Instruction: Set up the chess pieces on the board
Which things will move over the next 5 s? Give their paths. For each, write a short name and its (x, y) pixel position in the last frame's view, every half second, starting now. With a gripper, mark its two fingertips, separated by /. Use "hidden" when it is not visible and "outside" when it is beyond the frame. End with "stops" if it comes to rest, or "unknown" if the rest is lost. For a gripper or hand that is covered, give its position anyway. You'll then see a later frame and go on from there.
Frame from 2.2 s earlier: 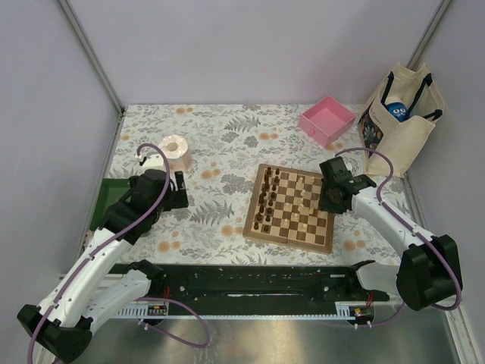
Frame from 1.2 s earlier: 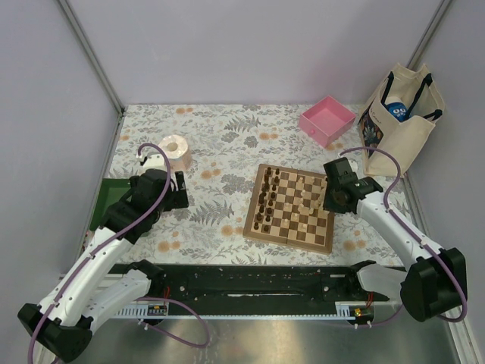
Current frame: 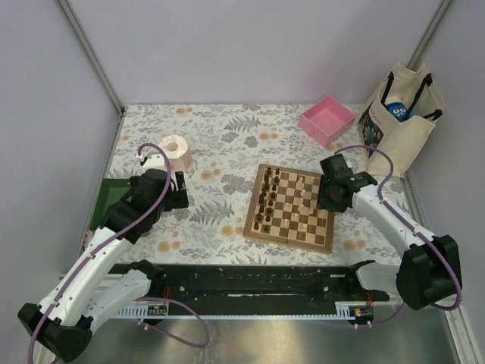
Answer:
robot's right gripper: (320, 207)/(330, 209) (320, 202)/(330, 203) (320, 201)/(327, 202) (323, 201)/(325, 201) (326, 199)/(328, 199) (325, 197)/(327, 197) (324, 197)/(327, 197) (325, 198)/(328, 198) (324, 200)/(330, 202) (324, 199)/(331, 200) (320, 191)/(328, 193)

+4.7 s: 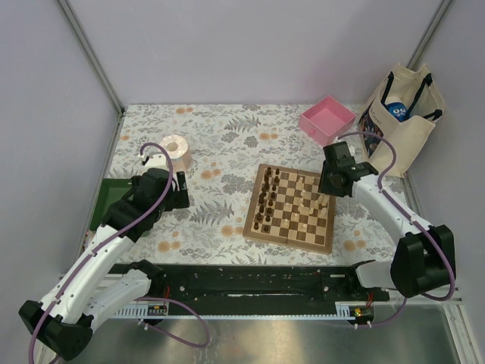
white chess piece: (321, 197) (321, 197) (321, 197) (321, 197) (321, 197) (321, 197) (321, 196) (321, 193) (327, 188) hidden hidden
robot's right gripper: (323, 191)/(331, 192) (319, 193)/(327, 194) (318, 194)/(324, 194) (318, 195)/(323, 196) (319, 195)/(323, 195) (320, 196)/(324, 197) (320, 195)/(323, 195) (321, 192)/(323, 192) (323, 182)/(325, 182) (335, 182)/(337, 183) (343, 194)/(345, 194)

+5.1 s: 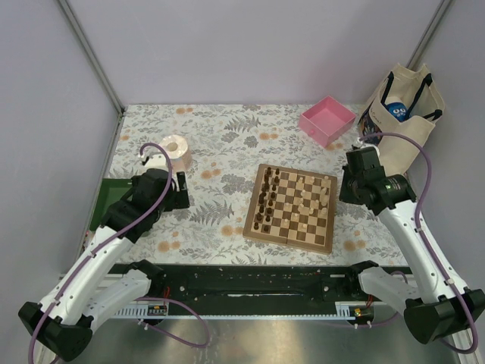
robot's right gripper: (344, 195)/(347, 196) (339, 197)/(342, 198) (330, 220)/(332, 220) (324, 221)/(326, 222) (324, 223)/(327, 224) (324, 220)/(327, 220) (325, 216)/(327, 217) (324, 217)/(327, 217) (323, 216)/(327, 217) (322, 209)/(330, 211) (322, 181)/(333, 183)

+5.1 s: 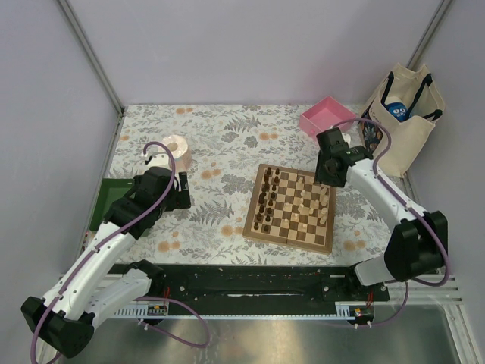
robot's right gripper: (321, 182)/(332, 184) (320, 185)/(330, 187) (321, 188)/(329, 190) (324, 189)/(324, 189) (327, 186)/(328, 186) (326, 185)/(326, 185) (326, 185)/(327, 185) (327, 188)/(327, 188) (325, 188)/(329, 189) (324, 184)/(331, 186) (311, 179)/(320, 181)

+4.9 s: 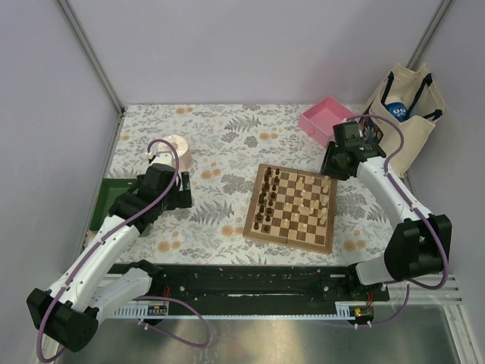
white chess piece: (305, 202) (305, 202) (305, 201) (305, 199) (304, 196) (308, 193) (323, 188) (327, 189) (326, 193) stops
robot's right gripper: (322, 174)/(330, 176) (301, 197)/(310, 198) (298, 203)/(306, 204) (297, 199)/(305, 200) (300, 200)/(302, 200) (304, 187)/(307, 187) (328, 181)/(330, 182) (327, 189)/(329, 190) (327, 191)/(329, 192) stops

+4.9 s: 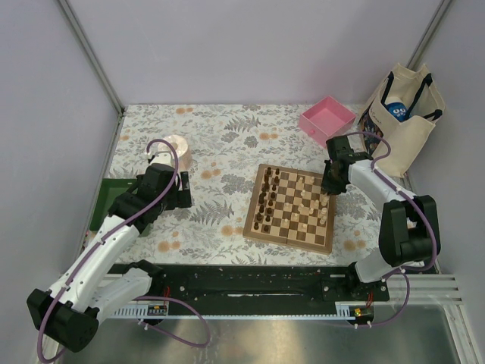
robot's right gripper: (326, 193)/(328, 193) (322, 192)/(329, 194) (325, 183)/(336, 185) (298, 199)/(309, 199) (295, 206)/(305, 206) (298, 207)/(303, 207) (303, 198)/(305, 198) (320, 221)/(322, 222) (320, 232)/(322, 232) (320, 229)/(323, 229) (322, 228)/(324, 229)

